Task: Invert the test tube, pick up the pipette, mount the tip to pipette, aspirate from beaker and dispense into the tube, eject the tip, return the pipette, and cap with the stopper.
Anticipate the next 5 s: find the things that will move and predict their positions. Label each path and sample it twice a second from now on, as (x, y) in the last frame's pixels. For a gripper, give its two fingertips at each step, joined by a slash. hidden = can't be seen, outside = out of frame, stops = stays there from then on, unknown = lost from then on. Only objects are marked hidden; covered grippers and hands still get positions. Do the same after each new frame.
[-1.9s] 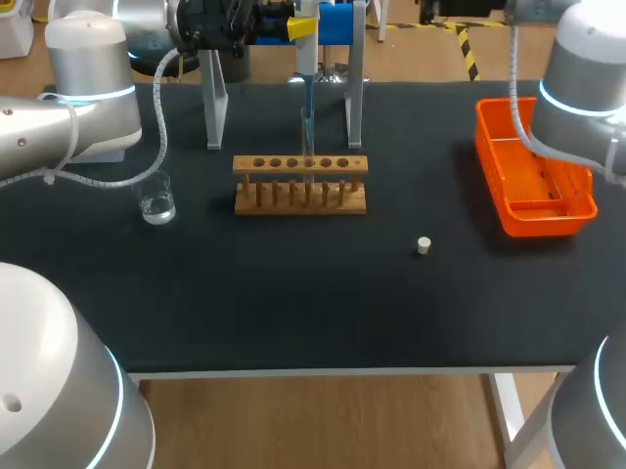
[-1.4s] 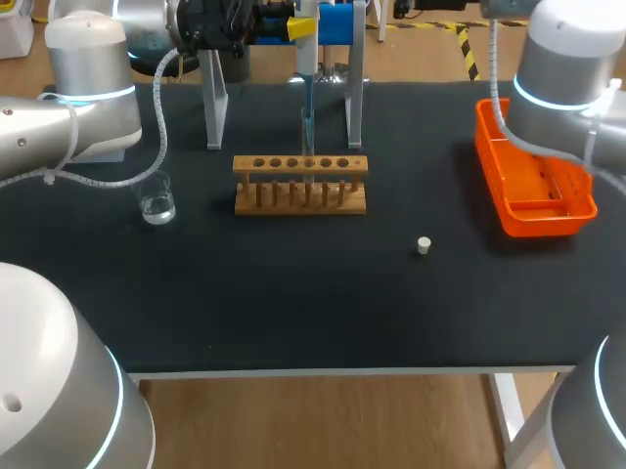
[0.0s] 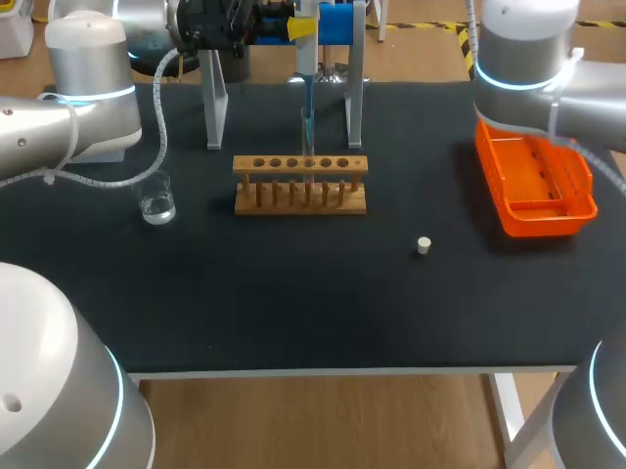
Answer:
robot's right gripper: outside outside outside outside outside outside (365, 23)/outside (384, 100)/(388, 58) (348, 140)/(349, 102) (315, 142)/(316, 107) (294, 144)/(297, 111)

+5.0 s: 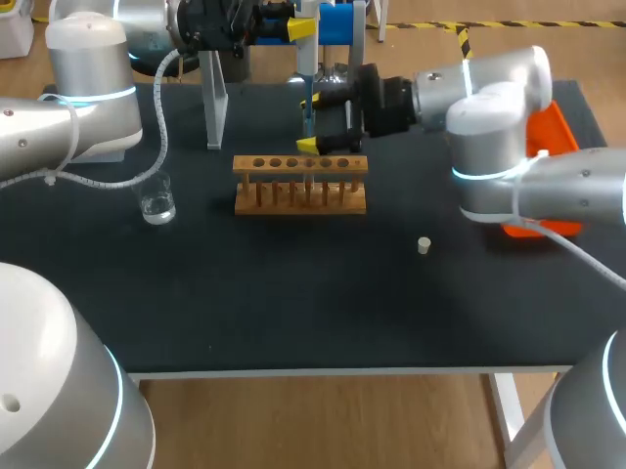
white and blue pipette: (308, 44) (308, 44) (308, 44) (308, 44) (308, 44) (310, 37) (311, 30) (313, 23) (317, 18) (315, 46) (312, 82)
translucent blue pipette tip: (310, 132) (310, 132) (310, 132) (310, 132) (310, 132) (309, 125) (309, 117) (309, 110) (311, 103) (308, 132) (304, 169)
robot's left gripper: (318, 11)/(316, 20) (318, 11)/(316, 20) (318, 11)/(316, 20) (318, 11)/(316, 20) (318, 11)/(316, 20) (319, 4)/(317, 13) outside/(320, 2) outside outside outside (295, 16)/(295, 28)
robot's right gripper: (294, 144)/(297, 111) (283, 152)/(287, 119) (279, 157)/(283, 122) stops

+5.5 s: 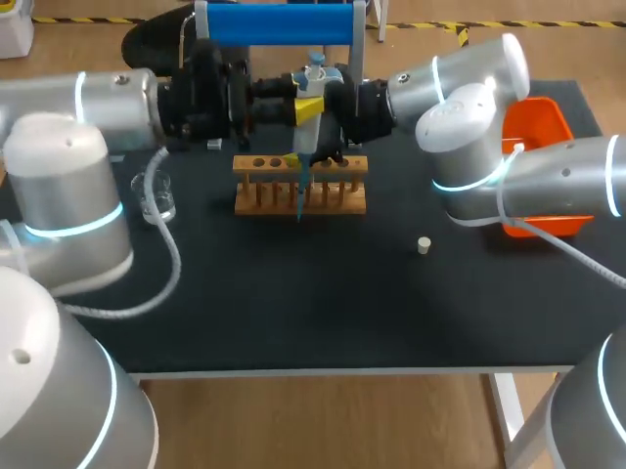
robot's right gripper: (282, 159)/(286, 124) (282, 159)/(286, 124) (289, 154)/(294, 119) (325, 161)/(330, 123) (360, 170)/(360, 126) (366, 176)/(361, 132) (330, 155)/(324, 119) (310, 142)/(304, 110) (301, 141)/(296, 114) (297, 138)/(294, 119) (296, 135)/(294, 124)

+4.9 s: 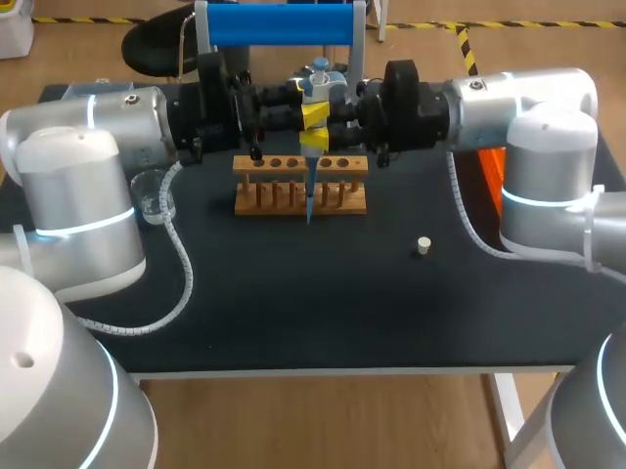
white and blue pipette: (315, 119) (319, 119) (345, 112) (391, 101) (408, 96) (458, 81) (540, 57) (595, 56) (603, 63) stops
translucent blue pipette tip: (310, 210) (317, 209) (341, 198) (382, 188) (397, 185) (440, 170) (513, 145) (558, 146) (561, 143) stops
robot's left gripper: (326, 92)/(329, 103) (325, 87)/(330, 107) (322, 77)/(333, 118) stops
robot's right gripper: (296, 134)/(294, 123) (300, 136)/(297, 125) (328, 133)/(323, 121) (385, 117)/(380, 105) (390, 118)/(384, 106) (430, 109)/(424, 98) (521, 77)/(515, 66) (578, 72)/(572, 62) (591, 69)/(584, 59) stops

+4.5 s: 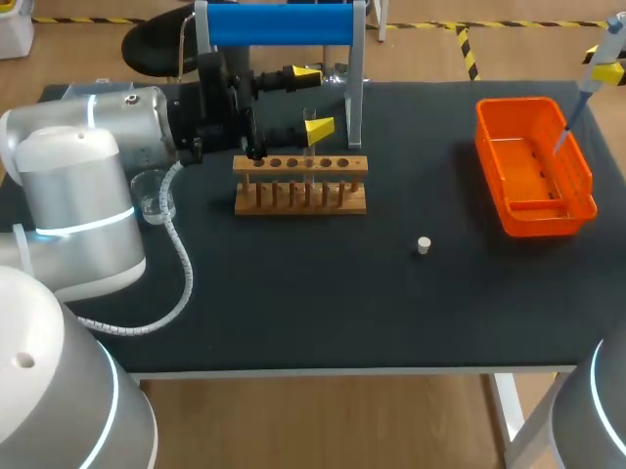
robot's left gripper: (322, 77)/(333, 118) (322, 77)/(333, 118) (325, 73)/(337, 115) (383, 39)/(397, 82) (450, 23)/(464, 67) (497, 4)/(509, 49) (539, 3)/(546, 27) (544, 14)/(544, 15) (567, 8)/(567, 8) (606, 6)/(606, 6) (622, 4)/(622, 4)

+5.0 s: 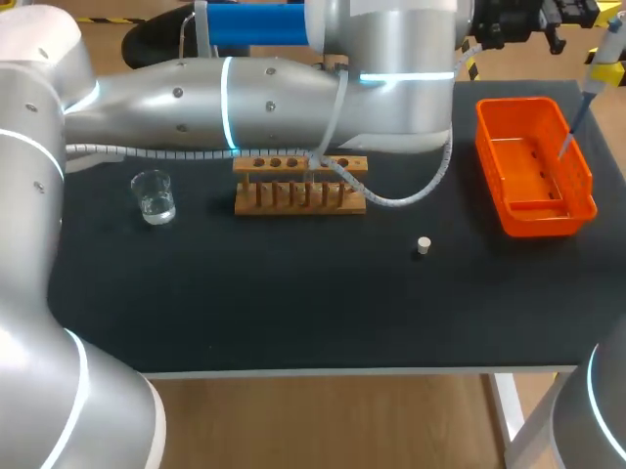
translucent blue pipette tip: (564, 147) (564, 147) (564, 147) (564, 147) (565, 149) (559, 153) (536, 161) stops
robot's left gripper: (622, 4)/(622, 4) (624, 5)/(624, 5) (624, 7)/(624, 7) (624, 12)/(624, 12) (624, 16)/(624, 16) (623, 24)/(623, 24) (623, 23)/(623, 23) outside outside/(613, 6) (525, 7)/(545, 43) (453, 38)/(469, 74)

